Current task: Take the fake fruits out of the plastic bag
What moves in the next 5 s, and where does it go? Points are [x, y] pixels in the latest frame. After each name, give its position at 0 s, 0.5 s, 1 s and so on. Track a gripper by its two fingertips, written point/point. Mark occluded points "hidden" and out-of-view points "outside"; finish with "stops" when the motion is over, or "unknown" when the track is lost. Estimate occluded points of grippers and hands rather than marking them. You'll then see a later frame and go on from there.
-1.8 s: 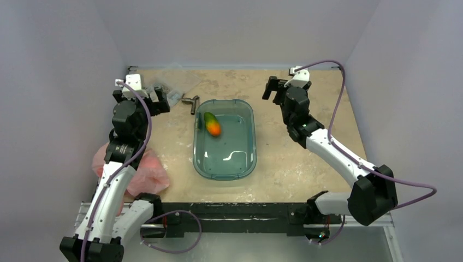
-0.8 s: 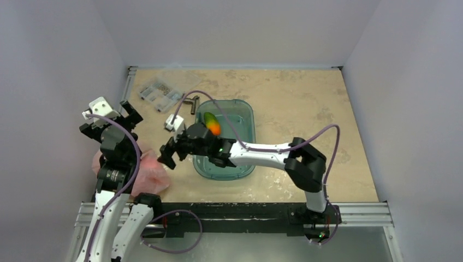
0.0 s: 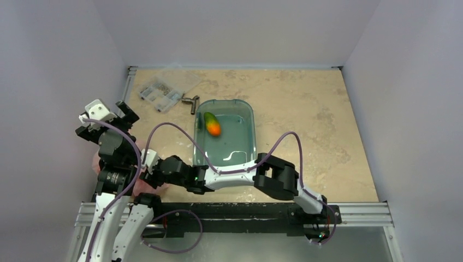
pink plastic bag: [132, 170] [137, 166] [150, 161] [157, 157] [159, 157] stops
robot's left gripper: [94, 119]/[118, 103] [102, 115]/[127, 101] [119, 110]/[143, 100] [128, 145]/[149, 132] [134, 173]/[149, 158] [135, 163]/[149, 153] [149, 152]/[149, 152] [148, 151]/[148, 151] [139, 155]/[139, 155] [135, 155]/[135, 155] [135, 155]/[135, 155]
robot's right gripper: [141, 174]/[146, 165] [157, 154]/[157, 154] [177, 137]/[177, 137] [178, 140]/[178, 140] [180, 140]/[180, 140] [180, 143]/[180, 143] [168, 153]/[175, 142] [156, 145]/[164, 136] [171, 142]/[171, 142] [176, 141]/[178, 138] [161, 147]/[177, 132]

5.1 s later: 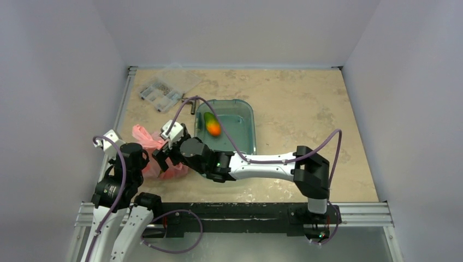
robot's left gripper: [135, 155]/[135, 155] [136, 155]/[136, 155] [137, 154]/[137, 154] [142, 145]/[159, 140] [158, 138]/[175, 138] [164, 139]/[165, 139] [127, 143]/[127, 143] [124, 144]/[124, 144] stops
robot's right gripper: [154, 151]/[170, 135] [164, 145]/[164, 144] [177, 141]/[177, 141] [174, 144]/[175, 141] [174, 145]/[176, 142] [174, 147]/[177, 144] [179, 144]/[180, 144] [169, 142]/[178, 132] [158, 148]/[171, 136] [184, 144]/[184, 143] [163, 140]/[174, 128]

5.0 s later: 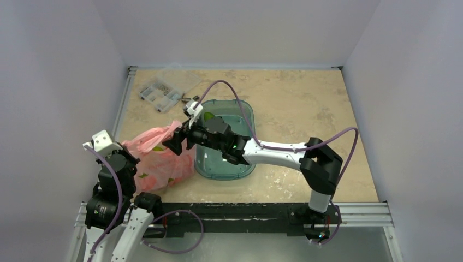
pink plastic bag: [160, 159] [159, 161] [158, 161] [163, 159] [163, 159] [163, 159] [160, 148] [157, 142] stops
bunch of small red fruits: hidden hidden hidden hidden hidden hidden hidden [149, 154] [156, 152] [158, 152] [160, 150]
orange-red peach: hidden hidden hidden hidden [174, 147] [173, 146] hidden [155, 133] [159, 134] stops
green lime: [158, 150] hidden hidden [158, 151] [158, 152] [158, 153] hidden [145, 148] hidden hidden hidden
robot's left gripper: [123, 145]/[123, 145] [125, 144]/[125, 144] [123, 148]/[123, 148] [115, 159]/[131, 150] [134, 144]/[152, 138] [136, 141]/[136, 141] [122, 163]/[122, 163] [124, 162]/[124, 162] [148, 164]/[148, 164] [153, 166]/[153, 166] [153, 168]/[153, 168]
robot's right gripper: [163, 141]/[175, 128] [158, 150]/[170, 132] [177, 140]/[177, 140] [177, 135]/[177, 135] [175, 135]/[175, 135] [172, 136]/[173, 136] [163, 113]/[163, 113] [146, 100]/[149, 100] [162, 106]/[180, 105] [165, 119]/[184, 116] [173, 143]/[173, 143]

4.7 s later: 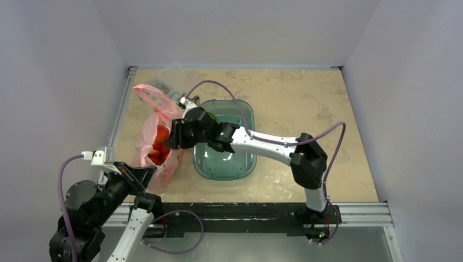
bunch of small red fruits: [158, 153] [161, 147] [163, 143] [159, 147] hidden hidden [161, 148] hidden hidden hidden hidden
orange-red peach: [161, 134] [158, 133] [157, 133] [158, 133] [161, 135] [162, 136] [163, 136] [163, 136] [160, 135] [151, 137] hidden
robot's left gripper: [155, 165]/[155, 165] [135, 171]/[148, 173] [104, 145]/[126, 141] [140, 141]/[142, 140] [132, 179]/[132, 179] [105, 188]/[121, 185] [120, 119]/[145, 115] [133, 136]/[156, 135] [142, 136]/[142, 136] [130, 126]/[130, 126] [137, 133]/[137, 133]
robot's right gripper: [166, 141]/[171, 141] [174, 137]/[174, 137] [172, 135]/[172, 135] [170, 134]/[170, 134] [168, 130]/[168, 130] [170, 130]/[170, 130] [171, 131]/[171, 131] [174, 132]/[174, 132] [171, 130]/[171, 130] [175, 129]/[175, 129] [184, 117]/[189, 115]

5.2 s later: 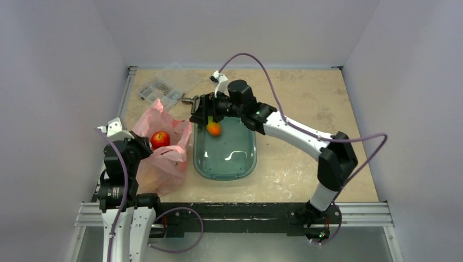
pink plastic bag: [161, 149] [160, 152] [162, 153] [166, 151] [165, 154] [165, 157] [165, 157] [166, 157] [165, 157] [165, 154] [168, 150]
bunch of small red fruits: hidden [167, 152] [172, 152] [178, 152] [175, 150] [171, 148] [169, 148] [169, 148] [168, 148] [164, 143] [164, 137]
robot's left gripper: [146, 137]/[146, 137] [152, 143]/[156, 141] [155, 143]/[159, 141] [164, 135]/[164, 135] [158, 142]/[158, 142] [154, 145]/[154, 145] [153, 146]/[153, 146] stops
robot's right gripper: [190, 118]/[201, 112] [172, 161]/[177, 154] [177, 172]/[181, 168] [179, 177]/[182, 174] [173, 166]/[180, 158] [166, 149]/[169, 146] [170, 151]/[175, 146] [168, 151]/[179, 143] [169, 150]/[174, 146] [161, 139]/[166, 135] [157, 126]/[163, 124]

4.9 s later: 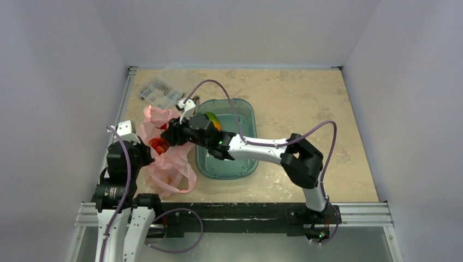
pink plastic bag: [167, 152] [170, 145] [171, 141] [170, 148] stops
bunch of small red fruits: [164, 140] [162, 129] [160, 124] [176, 141] [181, 148] [183, 151] [194, 129] [214, 122] [225, 127] [229, 128] [231, 127]
red apple: [158, 145] [161, 139] [163, 136] [168, 135] [170, 137] [161, 136] stops
robot's right gripper: [162, 132]/[167, 129] [152, 113]/[158, 112] [154, 108]/[161, 108] [167, 122]/[173, 120] [179, 134]/[184, 129] [178, 141]/[184, 137] [196, 108]/[202, 104] [218, 102]/[224, 99] [221, 110]/[229, 107] [212, 114]/[224, 109] [184, 149]/[190, 144]

